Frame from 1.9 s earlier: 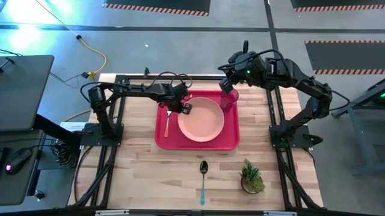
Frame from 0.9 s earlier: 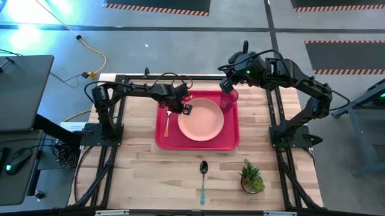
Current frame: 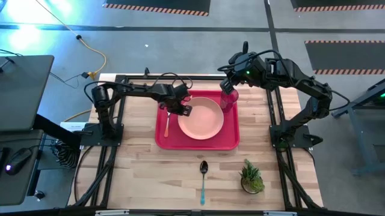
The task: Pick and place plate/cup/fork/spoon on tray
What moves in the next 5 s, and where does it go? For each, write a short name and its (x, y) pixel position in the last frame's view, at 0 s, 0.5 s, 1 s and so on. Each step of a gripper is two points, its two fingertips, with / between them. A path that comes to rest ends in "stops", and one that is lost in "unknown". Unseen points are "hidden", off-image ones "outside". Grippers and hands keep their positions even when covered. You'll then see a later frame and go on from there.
robot's left gripper: (179, 114)/(182, 115) (176, 108)/(180, 109) (171, 104)/(174, 106) (164, 109)/(165, 113) (154, 119)/(154, 123) (150, 118)/(150, 123) (149, 120)/(149, 125) stops
robot's right gripper: (224, 71)/(227, 69) (223, 74)/(225, 72) (224, 91)/(226, 89) (218, 117)/(220, 116) (204, 148)/(207, 147) (205, 168)/(208, 167) (203, 177)/(207, 176) (198, 182)/(203, 181) (199, 183)/(204, 182) (201, 183)/(202, 183) (198, 181)/(198, 181)

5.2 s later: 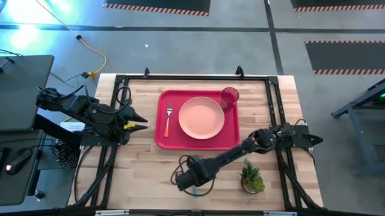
spoon with blue handle: (194, 176) (174, 149) (165, 124) (168, 117) (170, 120) (173, 123) (174, 122) stops
robot's left gripper: (148, 122)/(147, 127) (148, 122)/(147, 127) (143, 118)/(142, 123) (140, 116)/(140, 121) stops
robot's right gripper: (191, 177)/(191, 177) (173, 149)/(173, 149) (163, 122)/(163, 122) (167, 114)/(167, 114) (169, 120)/(169, 120) (172, 123)/(172, 123) (173, 123)/(173, 123) (174, 121)/(174, 121) stops

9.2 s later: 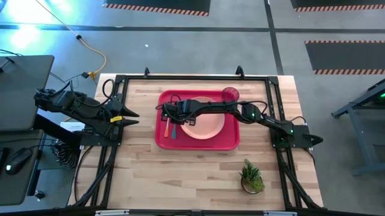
robot's left gripper: (140, 117)/(139, 122) (140, 117)/(139, 122) (140, 117)/(139, 122) (140, 117)/(140, 122) (140, 114)/(140, 119) (140, 110)/(141, 114) (138, 101)/(140, 105) (137, 92)/(139, 96) (139, 83)/(142, 86) (150, 81)/(152, 84) (149, 76)/(152, 79)
robot's right gripper: (174, 121)/(175, 121) (173, 121)/(176, 121) (170, 117)/(173, 117) (168, 106)/(171, 106) (170, 95)/(173, 93) (173, 88)/(175, 86) (175, 97)/(177, 95) (170, 90)/(172, 88) (179, 65)/(182, 63) (193, 71)/(195, 68) (217, 87)/(219, 83)

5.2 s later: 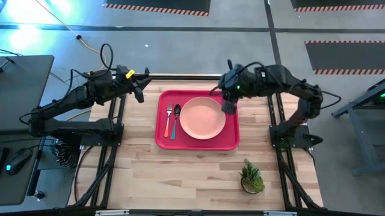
robot's right gripper: (220, 93)/(221, 88) (222, 108)/(223, 104) (229, 116)/(231, 114) (230, 119)/(232, 118) (225, 121)/(227, 121) (223, 122)/(225, 123) (221, 123)/(223, 123) (220, 124)/(222, 124) (218, 126)/(221, 126) (217, 124)/(218, 122) (232, 115)/(232, 113)

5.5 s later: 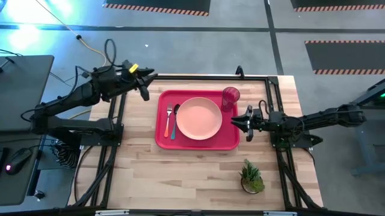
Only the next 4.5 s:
robot's left gripper: (154, 70)/(157, 73) (165, 75)/(167, 80) (161, 91)/(164, 93) (164, 103)/(167, 105) (164, 109)/(167, 111) (165, 120)/(168, 121) (170, 111)/(173, 113) (174, 98)/(176, 100) (172, 91)/(173, 94) (174, 96)/(174, 99)

